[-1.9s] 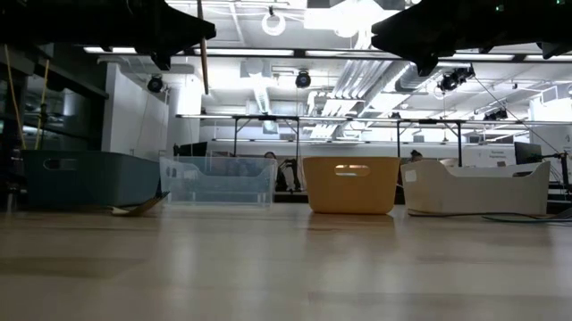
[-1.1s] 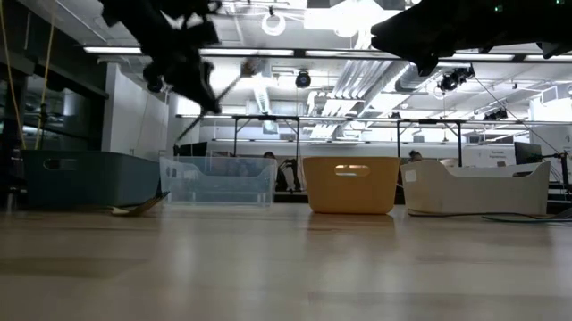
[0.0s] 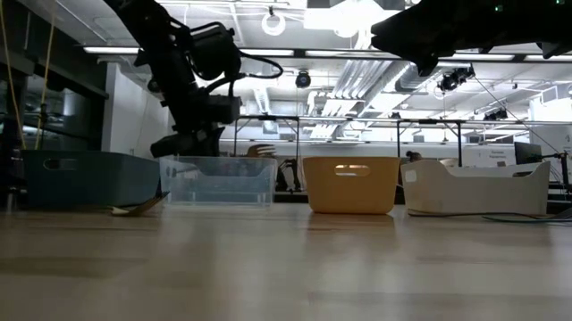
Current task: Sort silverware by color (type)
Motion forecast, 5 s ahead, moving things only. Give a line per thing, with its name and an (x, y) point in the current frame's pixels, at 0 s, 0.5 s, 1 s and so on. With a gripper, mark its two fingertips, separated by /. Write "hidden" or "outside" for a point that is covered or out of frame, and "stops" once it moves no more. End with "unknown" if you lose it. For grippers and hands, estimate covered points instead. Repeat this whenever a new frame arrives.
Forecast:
copper-toned metal fork: (224, 160) (213, 186) stops
robot's left gripper: (218, 169)/(217, 171) (215, 167)/(213, 170) (213, 151)/(210, 156) (234, 81)/(232, 76) (223, 67)/(223, 61) (224, 58)/(225, 52) stops

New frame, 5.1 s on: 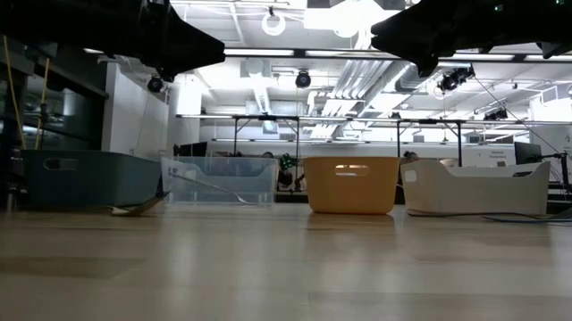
robot's right gripper: (370, 31)/(369, 42) (370, 31)/(369, 42) (370, 31)/(369, 43) (370, 33)/(369, 45) (470, 131)/(471, 139) outside outside outside outside outside (475, 127)/(475, 127)

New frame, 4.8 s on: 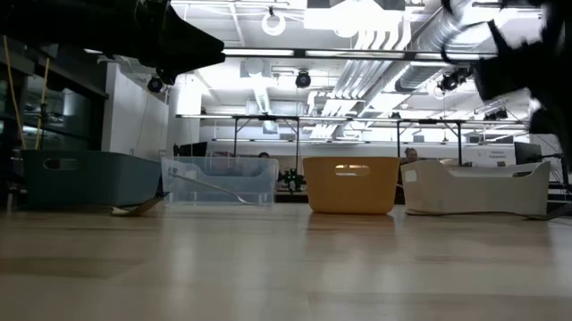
silver fork: hidden (296, 43) (290, 52) (288, 71) (315, 111) (343, 150) (359, 174) hidden hidden hidden hidden
robot's left gripper: (224, 56)/(223, 47) (224, 56)/(223, 47) (226, 48)/(225, 39) (226, 47)/(225, 37) (226, 46)/(225, 37) (226, 40)/(226, 30) (226, 40)/(226, 31) (226, 39)/(226, 30) (226, 41)/(225, 31) (226, 39)/(225, 30) (226, 47)/(225, 38)
robot's right gripper: outside (345, 70)/(345, 70) (281, 75)/(281, 75) (280, 74)/(280, 74) (297, 88)/(297, 88) (345, 154)/(345, 154) (355, 175)/(356, 175) (351, 163)/(356, 164) (341, 128)/(344, 131) (319, 51)/(320, 57) (320, 56)/(320, 61)

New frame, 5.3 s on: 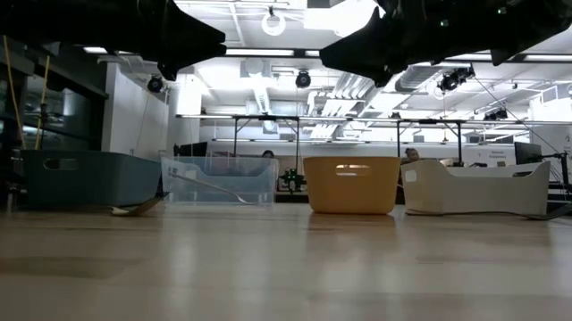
silver fork: hidden hidden hidden hidden hidden hidden hidden hidden (168, 61) (201, 64) (233, 67)
robot's left gripper: (226, 48)/(225, 39) (225, 47)/(224, 33) outside outside outside outside outside outside (193, 59)/(193, 59) (240, 77)/(240, 77) (243, 72)/(243, 72)

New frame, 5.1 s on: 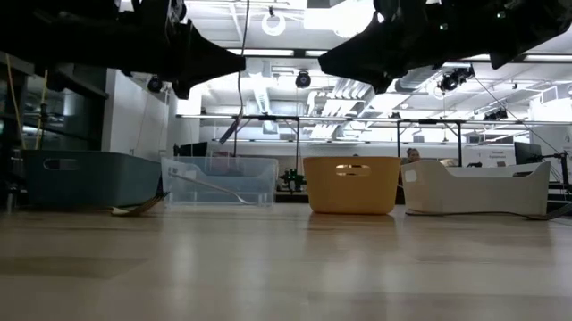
silver fork: (240, 68) (269, 73) (299, 78) (298, 83) (297, 88) (320, 77) (349, 62) (366, 56) (366, 58) (366, 58) (369, 52)
robot's left gripper: (244, 65)/(245, 65) (282, 71)/(282, 71) (301, 70)/(301, 69) (298, 76)/(298, 76) (298, 78)/(299, 77) (280, 85)/(282, 80) (247, 65)/(247, 58) (246, 73)/(247, 67) (246, 73)/(247, 67) (246, 73)/(247, 67) (248, 64)/(248, 57)
robot's right gripper: (318, 62)/(319, 68) (288, 50)/(290, 66) (286, 52)/(286, 69) (286, 61)/(286, 65) (286, 60)/(286, 60) (305, 59)/(305, 59) (363, 35)/(363, 35) (358, 26)/(358, 26) stops

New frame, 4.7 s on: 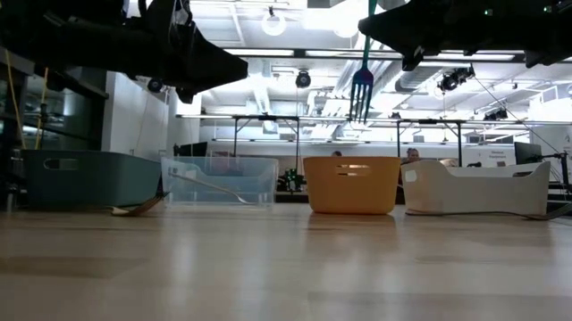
silver fork: (366, 58) (372, 48) (433, 103) (479, 147) (490, 157) (490, 158) stops
white plastic bin: (476, 188) (476, 188) (476, 188) (486, 188) (493, 188) stops
robot's right gripper: (357, 26)/(357, 26) (352, 23)/(352, 23) (428, 101)/(428, 101) (471, 158)/(471, 158) (468, 159)/(468, 159) (469, 160)/(469, 160) (469, 162)/(469, 162) stops

